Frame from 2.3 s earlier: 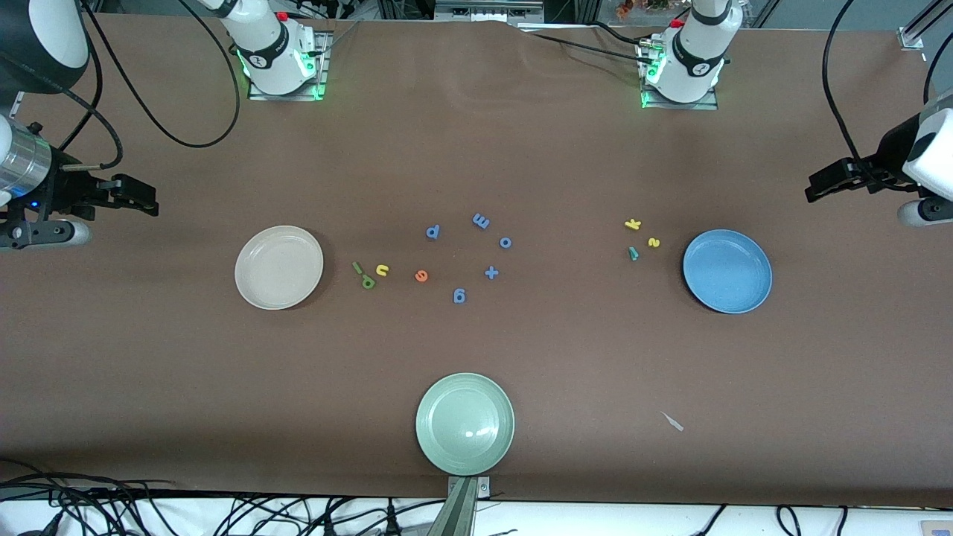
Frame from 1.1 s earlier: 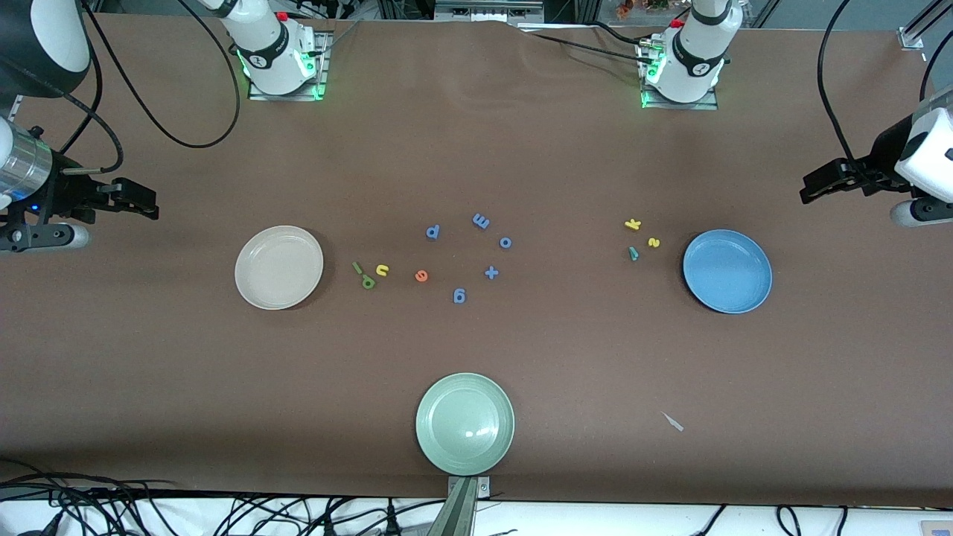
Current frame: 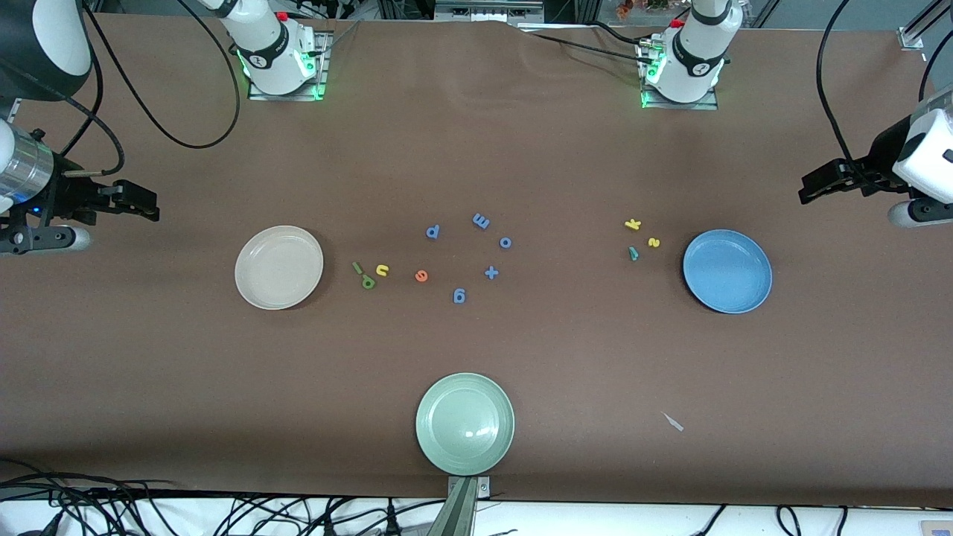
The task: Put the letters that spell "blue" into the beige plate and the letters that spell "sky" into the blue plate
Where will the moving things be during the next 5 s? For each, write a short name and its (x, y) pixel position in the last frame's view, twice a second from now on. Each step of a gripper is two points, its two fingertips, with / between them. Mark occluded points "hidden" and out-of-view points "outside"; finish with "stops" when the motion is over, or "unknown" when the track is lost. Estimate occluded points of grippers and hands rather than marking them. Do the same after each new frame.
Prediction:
robot's left gripper: (803, 197)/(859, 190) (801, 198)/(857, 191) (797, 200)/(853, 193) (790, 204)/(845, 198) (750, 235)/(801, 229) (671, 245)/(713, 234) (646, 251)/(680, 238) (620, 262)/(648, 251) (621, 262)/(648, 250) (624, 259)/(640, 252) (642, 258)/(646, 257)
robot's right gripper: (98, 220)/(156, 216) (99, 221)/(156, 217) (127, 226)/(181, 221) (227, 260)/(275, 262) (298, 271)/(341, 277) (327, 272)/(368, 269) (328, 270)/(365, 259) (331, 265)/(366, 251) (333, 271)/(367, 255) (343, 272)/(366, 261) (353, 270)/(358, 268)

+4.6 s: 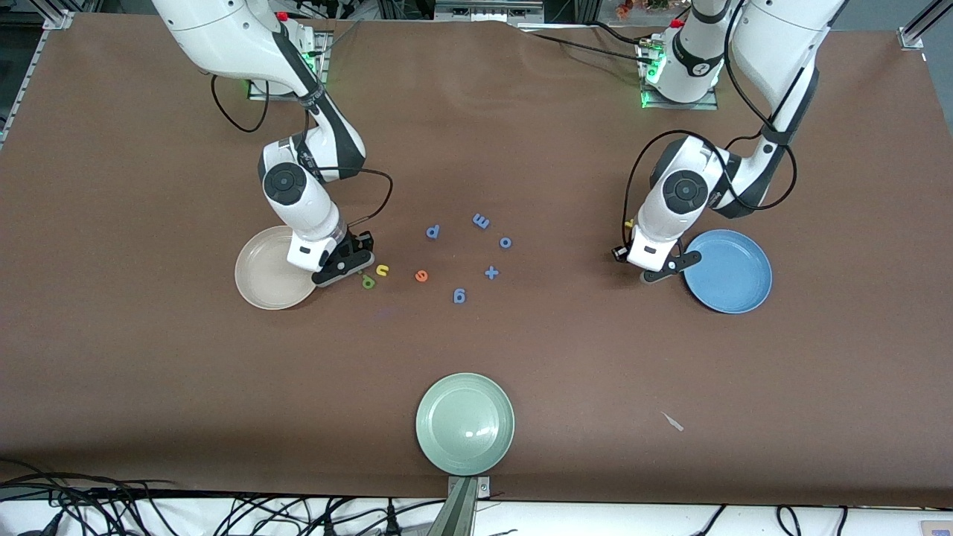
green letter l: (357, 268) (357, 268) hidden hidden hidden hidden (287, 270) (287, 270) (287, 270) (287, 270) hidden
green letter b: (368, 281) (368, 281) (368, 281) (368, 281) (368, 281) (368, 281) hidden hidden hidden (363, 287) (335, 286)
yellow letter s: hidden hidden (654, 243) (654, 243) (654, 243) (654, 243) (654, 243) (654, 243) (664, 247) (681, 255) (703, 264)
robot's left gripper: (627, 258)/(637, 254) (654, 256)/(658, 254) (706, 252)/(709, 251) (711, 257)/(729, 251) (677, 261)/(703, 247) (661, 258)/(680, 238) (649, 253)/(664, 233) (650, 251)/(658, 239) (654, 250)/(658, 244) (683, 261)/(687, 254) (717, 271)/(721, 263)
robot's right gripper: (347, 272)/(364, 264) (354, 269)/(357, 268) (319, 265)/(322, 263) (273, 265)/(282, 261) (280, 270)/(304, 260) (342, 285)/(367, 282) (358, 285)/(385, 286) (360, 285)/(387, 286) (359, 285)/(385, 286) (359, 287)/(373, 287) (345, 285)/(357, 285)

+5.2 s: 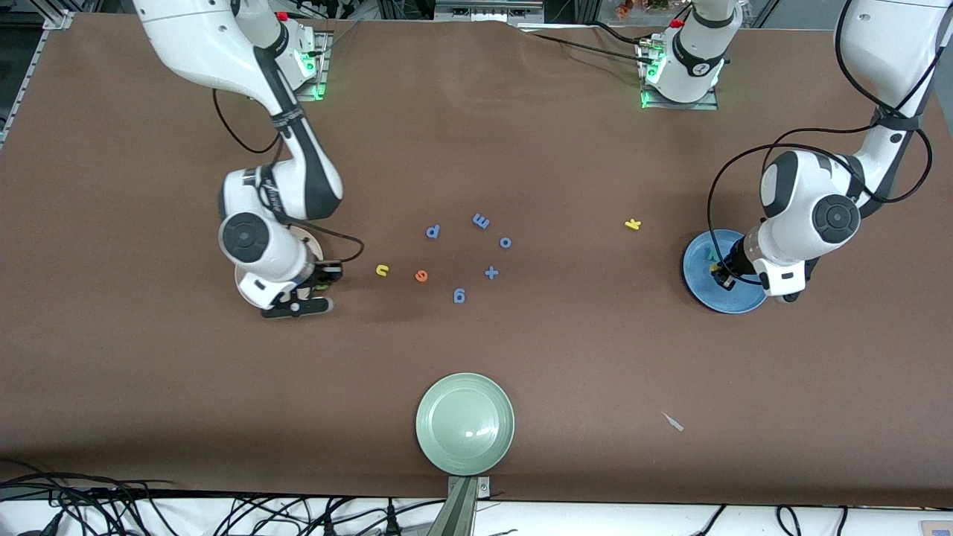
green letter b: (322, 286) hidden (299, 268) hidden (299, 268) (299, 268) (299, 268) (299, 268) (299, 268) hidden (299, 268)
yellow letter u: (383, 270) (383, 270) (383, 270) (383, 270) (383, 270) (382, 270) (380, 271) (377, 273) (359, 278) (311, 275) (294, 249)
robot's left gripper: (715, 274)/(719, 267) (707, 281)/(719, 262) (662, 261)/(674, 242) (638, 242)/(649, 223) (630, 235)/(639, 216) (626, 231)/(634, 214) (626, 229)/(634, 213) (628, 228)/(636, 213) (629, 227)/(636, 213) (634, 230)/(638, 222) (700, 250)/(703, 241)
robot's right gripper: (317, 283)/(329, 282) (285, 268)/(296, 266) (284, 257)/(309, 255) (348, 254)/(374, 256) (369, 260)/(395, 263) (369, 263)/(392, 267) (370, 266)/(388, 269) (373, 268)/(384, 270) (359, 275)/(369, 276) (298, 273)/(309, 273) (286, 243)/(299, 243)

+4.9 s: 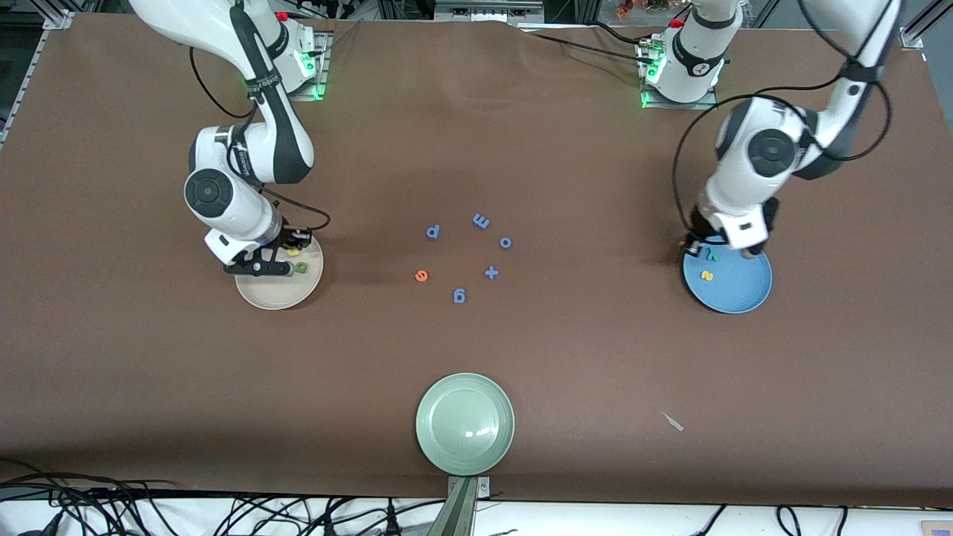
orange letter e: (421, 275) (421, 275) hidden hidden (420, 278) hidden hidden hidden (262, 255) stops
robot's left gripper: (685, 247)/(688, 239) (739, 259)/(742, 251) (737, 278)/(743, 266) (743, 285)/(755, 265) (759, 289)/(780, 260) (792, 285)/(820, 250) (795, 278)/(825, 243) (774, 237)/(816, 213) (804, 182)/(856, 167) (807, 188)/(860, 175) (813, 183)/(870, 173)
robot's right gripper: (287, 247)/(299, 247) (299, 246)/(329, 248) (381, 272)/(410, 279) (404, 276)/(431, 285) (411, 274)/(434, 281) (409, 278)/(421, 281) (327, 276)/(341, 277) (252, 253)/(266, 253) (239, 243)/(260, 242) (218, 257)/(264, 255) (162, 264)/(214, 264)

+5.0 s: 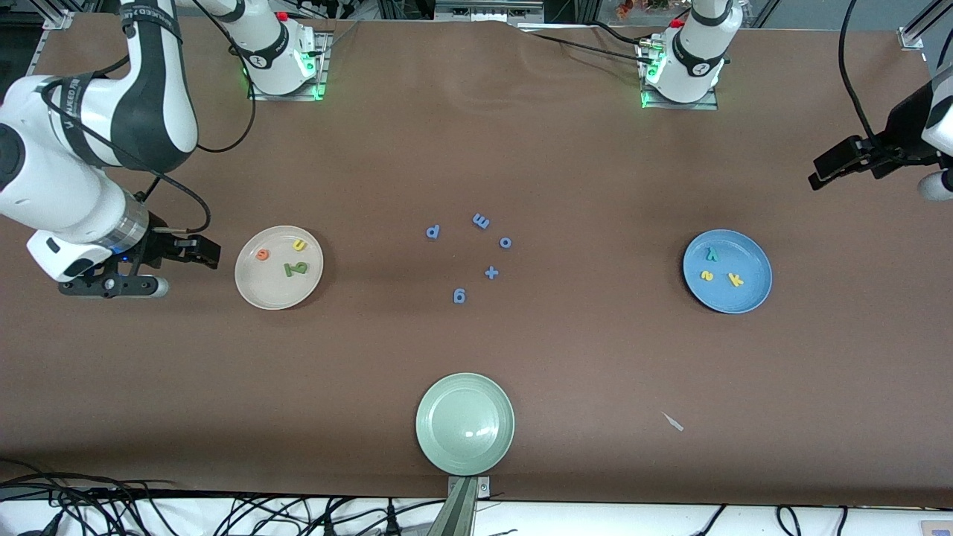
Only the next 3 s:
robot's right gripper: (162, 264)/(214, 264) (149, 252)/(203, 249) (93, 195)/(151, 191) (94, 186)/(151, 184) (90, 185)/(147, 182) (94, 190)/(151, 187) (97, 195)/(154, 192)

